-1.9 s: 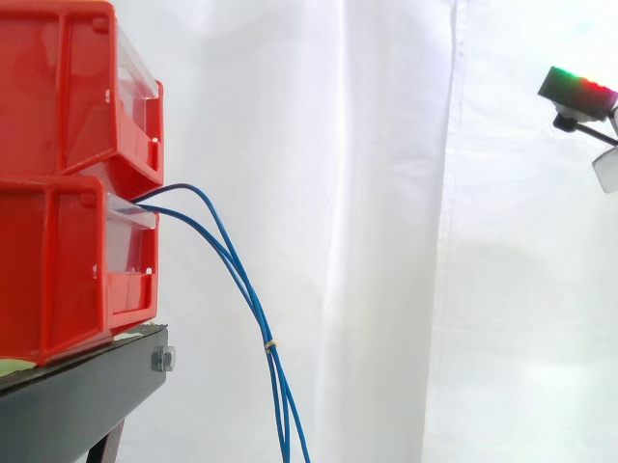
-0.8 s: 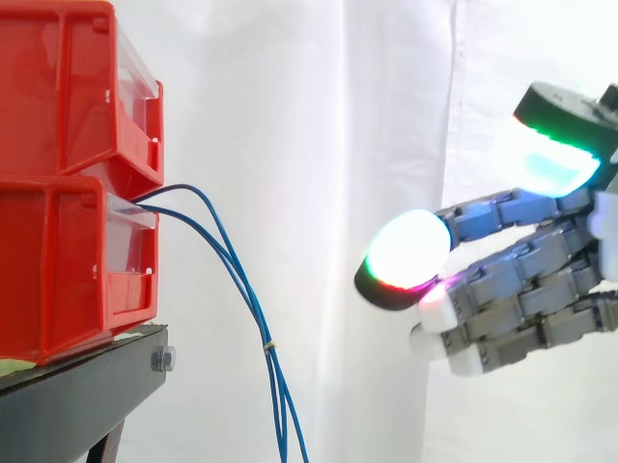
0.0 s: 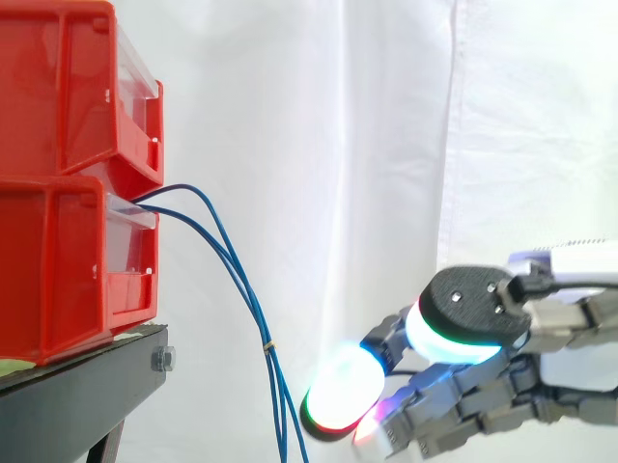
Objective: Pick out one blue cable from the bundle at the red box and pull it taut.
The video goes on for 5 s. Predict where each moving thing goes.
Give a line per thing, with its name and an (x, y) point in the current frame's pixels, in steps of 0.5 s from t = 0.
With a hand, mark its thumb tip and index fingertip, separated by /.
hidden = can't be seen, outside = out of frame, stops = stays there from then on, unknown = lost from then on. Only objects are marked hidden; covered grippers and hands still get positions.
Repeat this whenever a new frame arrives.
blue cable with band: (254, 307) (254, 307) (254, 307) (255, 307) (256, 308) (256, 308) (257, 306) (270, 303) (279, 301) stops
pair of blue cables: (252, 296) (252, 296) (252, 296) (252, 296) (251, 297) (248, 295) (247, 295) (258, 297) (267, 294) stops
robot hand with glowing fingertips: (420, 335)/(330, 403) (314, 444)/(246, 461) (302, 381)/(216, 438) (298, 353)/(222, 429) (294, 336)/(232, 419) (290, 317)/(234, 394) (292, 312)/(233, 379) (318, 302)/(247, 377) (339, 285)/(256, 355) (347, 284)/(261, 347) (339, 310)/(263, 367)

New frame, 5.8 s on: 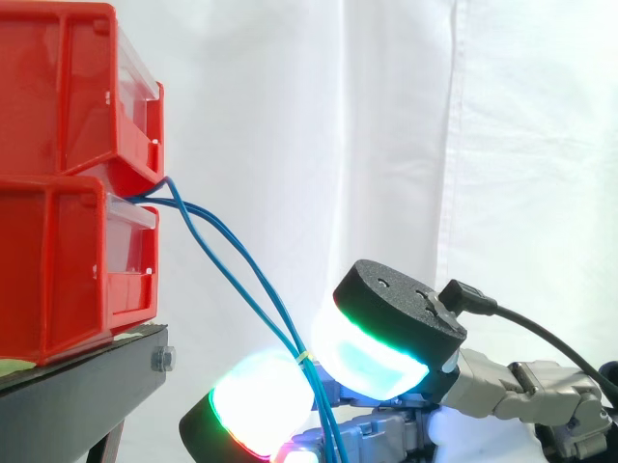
blue cable with band: (278, 304) (289, 304) (295, 303) (292, 300) (280, 293) (283, 282) (289, 282) (301, 296) (317, 288) (322, 285) (328, 281)
pair of blue cables: (263, 299) (277, 299) (283, 301) (280, 297) (271, 284) (274, 272) (281, 273) (292, 292) (309, 284) (314, 279) (319, 274)
robot hand with glowing fingertips: (326, 351)/(266, 397) (338, 330)/(283, 397) (336, 325)/(296, 389) (316, 308)/(288, 365) (282, 270)/(257, 325) (277, 256)/(255, 302) (284, 269)/(259, 305) (309, 311)/(272, 342) (312, 248)/(278, 319) (299, 237)/(288, 314) (311, 243)/(297, 298)

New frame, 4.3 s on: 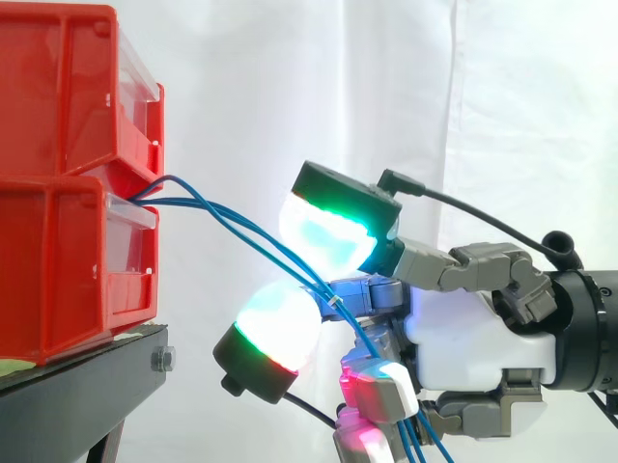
blue cable with band: (321, 286) (324, 285) (332, 278) (338, 275) (339, 273) (344, 271) (352, 265) (365, 253) (362, 254) (350, 261) (341, 267)
pair of blue cables: (313, 281) (316, 277) (323, 271) (328, 268) (330, 266) (339, 275) (339, 279) (318, 278) (284, 279) (273, 282) (264, 284)
robot hand with glowing fingertips: (295, 232)/(285, 320) (304, 245)/(293, 305) (315, 239)/(302, 295) (318, 232)/(307, 294) (316, 228)/(310, 294) (333, 246)/(312, 292) (344, 259)/(314, 284) (358, 286)/(320, 273) (365, 302)/(323, 275) (353, 261)/(316, 282) (341, 230)/(311, 289)

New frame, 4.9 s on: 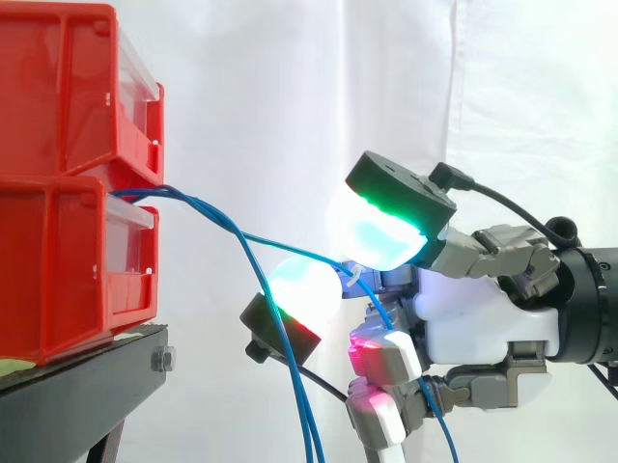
blue cable with band: (340, 266) (344, 272) (352, 273) (374, 257) (392, 242) (394, 228) (396, 219) stops
pair of blue cables: (264, 285) (266, 283) (273, 282) (293, 276) (307, 272) (301, 271) stops
robot hand with glowing fingertips: (343, 229)/(311, 288) (334, 235)/(313, 290) (336, 239)/(325, 289) (385, 232)/(376, 278) (423, 224)/(415, 267) (417, 210)/(408, 255) (413, 202)/(406, 246) stops

